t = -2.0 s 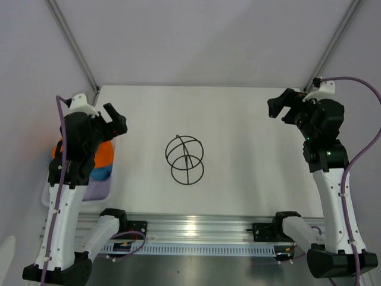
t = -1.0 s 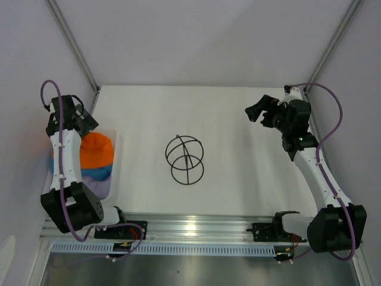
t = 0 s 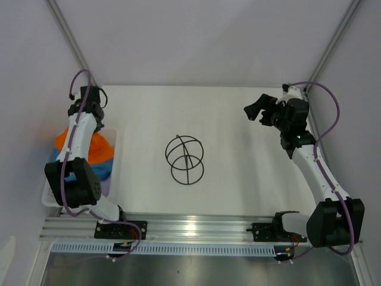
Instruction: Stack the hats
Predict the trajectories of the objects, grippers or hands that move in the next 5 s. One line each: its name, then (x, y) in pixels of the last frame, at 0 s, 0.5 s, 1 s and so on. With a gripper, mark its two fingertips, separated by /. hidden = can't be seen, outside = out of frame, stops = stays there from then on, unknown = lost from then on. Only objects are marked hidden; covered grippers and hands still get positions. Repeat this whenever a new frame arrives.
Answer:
orange bucket hat: (84, 145) (118, 114) (165, 124) (179, 155) (182, 161) (184, 162) (181, 162) (184, 161) (186, 159) (184, 159) (180, 161)
robot's left gripper: (89, 133)/(89, 133) (112, 101)/(112, 101) (164, 109)/(164, 109) (177, 141)/(181, 142) (142, 134)/(162, 130) (154, 167)/(166, 156) (152, 171)/(159, 159) (159, 167)/(166, 157) (163, 167)/(169, 157) (162, 168)/(169, 157) (148, 171)/(158, 157)
robot's right gripper: (245, 108)/(262, 112) (247, 108)/(264, 111) (251, 114)/(268, 117) (249, 118)/(265, 121) (230, 130)/(244, 132) (220, 140)/(233, 144) (218, 140)/(230, 143) (208, 159)/(218, 170) (205, 162)/(213, 172) (206, 164)/(206, 164) (208, 166)/(208, 166)

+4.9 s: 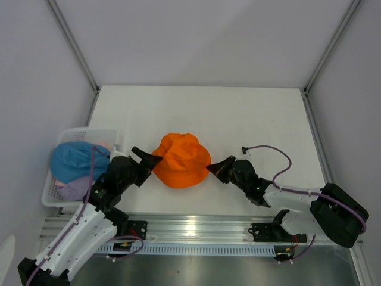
orange bucket hat: (181, 161) (177, 160) (176, 160) (176, 160) (176, 160) (176, 160) (176, 160) (176, 160) (176, 160) (170, 160) (161, 161)
blue bucket hat: (80, 161) (80, 161) (80, 161) (80, 161) (80, 161) (84, 159) (108, 131) (145, 126) (170, 125) (175, 149) (166, 151)
robot's left gripper: (150, 172)/(160, 158) (142, 167)/(155, 156) (97, 141)/(116, 126) (70, 165)/(85, 147) (72, 168)/(81, 157) (76, 155)/(76, 155) (103, 120)/(103, 120) (158, 114)/(158, 114) (166, 103)/(166, 103) (175, 140)/(175, 140) (161, 138)/(161, 138)
robot's right gripper: (208, 166)/(208, 166) (203, 160)/(216, 165) (225, 127)/(242, 132) (224, 131)/(241, 134) (224, 129)/(240, 132) (226, 119)/(243, 123) (228, 115)/(246, 118) (229, 117)/(246, 120) (229, 118)/(246, 122) (231, 122)/(248, 126) (223, 125)/(239, 127)

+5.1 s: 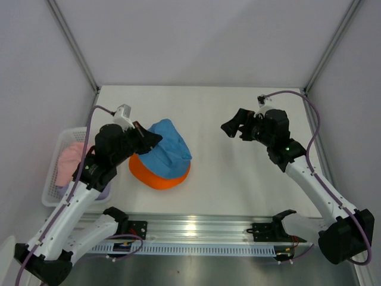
orange bucket hat: (160, 161) (162, 161) (164, 159) (166, 158) (170, 157) (176, 155) (178, 155) (180, 156) stops
blue bucket hat: (165, 150) (164, 153) (165, 151) (167, 151) (172, 151) (176, 149) (177, 151) (178, 151) (177, 152) (180, 156) (179, 157)
robot's left gripper: (161, 136)/(161, 136) (147, 146)/(147, 146) (130, 158)/(145, 147) (129, 160)/(137, 149) (142, 157)/(147, 150) (153, 149)/(153, 149) (152, 153)/(152, 153) (155, 156)/(155, 156) (154, 156)/(154, 156) (154, 158)/(154, 158) (146, 154)/(154, 149)
robot's right gripper: (222, 126)/(239, 128) (220, 126)/(236, 128) (217, 128)/(233, 129) (200, 125)/(213, 128) (191, 132)/(202, 136) (193, 137)/(202, 140) (196, 138)/(206, 143) (198, 138)/(206, 144) (202, 146)/(202, 146) (207, 156)/(207, 156) (203, 151)/(217, 156)

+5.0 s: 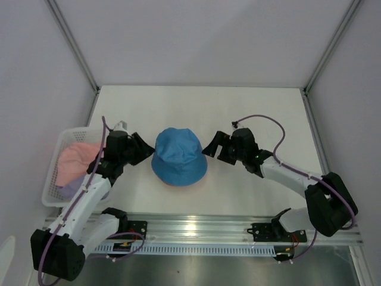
pink bucket hat: (83, 162) (83, 162) (83, 162) (85, 160) (91, 150) (131, 113) (176, 120) (182, 147) (180, 150) stops
robot's left gripper: (146, 154)/(154, 149) (78, 150)/(94, 130) (74, 164)/(85, 147) (80, 160)/(81, 158) (82, 134)/(82, 134) (137, 104)/(137, 104) (172, 106)/(172, 106) (168, 143)/(168, 143) (159, 154)/(168, 152) (133, 146)/(145, 137) (147, 158)/(154, 151)
robot's right gripper: (203, 151)/(217, 156) (241, 111)/(258, 118) (238, 118)/(253, 125) (239, 111)/(254, 119) (243, 110)/(259, 119) (246, 110)/(262, 118) (248, 114)/(264, 121) (240, 118)/(254, 125) (220, 130)/(235, 133) (209, 131)/(219, 136) (206, 138)/(214, 144)

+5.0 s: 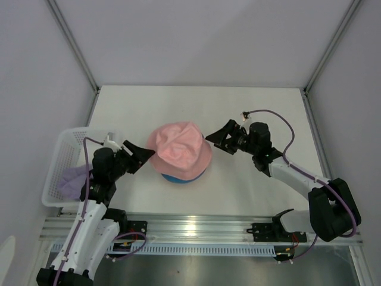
robot's left gripper: (147, 158)/(153, 151) (153, 151)/(153, 151) (153, 159)/(153, 159) (153, 160)/(153, 160) (142, 164)/(151, 157) (124, 134)/(138, 126) (144, 144)/(152, 137) (152, 142)/(156, 138) (155, 146)/(155, 146) (154, 150)/(154, 150) (134, 146)/(147, 137)
robot's right gripper: (206, 137)/(214, 143) (202, 144)/(206, 147) (206, 147)/(206, 147) (204, 149)/(209, 151) (216, 132)/(227, 137) (211, 124)/(221, 126) (198, 133)/(203, 136) (196, 134)/(200, 137) (197, 140)/(197, 140) (199, 147)/(199, 147) (203, 144)/(214, 146)

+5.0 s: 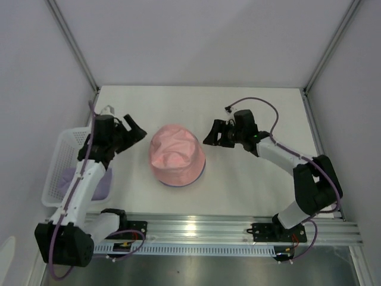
purple bucket hat: (85, 182) (85, 182) (85, 182) (85, 182) (85, 182) (86, 179) (88, 172) (108, 129) (162, 118) (176, 136) (177, 143)
robot's left gripper: (130, 142)/(145, 133) (86, 181)/(97, 159) (91, 186)/(91, 186) (81, 127)/(81, 127) (73, 181)/(87, 158) (79, 200)/(81, 180) (84, 178)/(84, 178) (86, 119)/(86, 119) (151, 109)/(151, 109) (163, 134)/(163, 134) (146, 144)/(163, 147)
robot's right gripper: (204, 141)/(216, 143) (230, 117)/(246, 119) (229, 121)/(244, 124) (231, 120)/(246, 123) (227, 118)/(242, 121) (216, 117)/(231, 120) (216, 116)/(232, 119) (226, 107)/(241, 112) (228, 109)/(242, 113) (226, 115)/(239, 119) (207, 132)/(219, 136)

